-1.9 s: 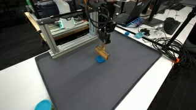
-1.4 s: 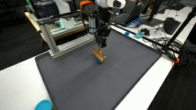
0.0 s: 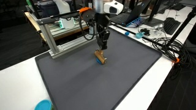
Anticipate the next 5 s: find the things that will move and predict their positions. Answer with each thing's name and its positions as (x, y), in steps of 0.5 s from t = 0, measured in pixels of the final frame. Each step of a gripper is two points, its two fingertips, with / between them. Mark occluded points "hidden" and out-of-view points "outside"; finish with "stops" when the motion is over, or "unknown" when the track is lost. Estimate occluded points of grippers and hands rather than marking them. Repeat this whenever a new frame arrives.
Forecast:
wooden dough roller: (100, 56) (101, 56) (102, 55) (105, 54) (107, 51) (106, 46) (105, 50) (105, 56) (102, 57) (101, 57) (100, 57)
gripper: (103, 44)/(101, 40) (103, 44)/(101, 40) (104, 44)/(101, 40) (106, 43)/(104, 40) (109, 39)/(106, 35) (115, 28)/(111, 26) (114, 36)/(112, 33) (113, 44)/(111, 40) (112, 45)/(110, 41) (111, 45)/(109, 42) (111, 45)/(109, 42)

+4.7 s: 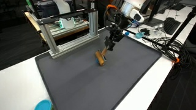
wooden dough roller: (101, 57) (100, 57) (100, 57) (99, 57) (98, 57) (96, 58) (97, 53) (97, 35) (96, 33) (92, 29) (88, 26)
gripper: (111, 45)/(109, 42) (110, 45)/(109, 42) (109, 46)/(108, 42) (109, 46)/(108, 43) (108, 46)/(107, 43) (103, 48)/(104, 44) (101, 36)/(103, 33) (96, 16)/(101, 15) (95, 16)/(100, 15) (85, 5)/(91, 5) (83, 3)/(89, 3)

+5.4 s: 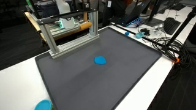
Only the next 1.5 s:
gripper: (82, 6)/(88, 6) (82, 9)/(87, 8) (79, 9)/(86, 7) (75, 6)/(86, 3)

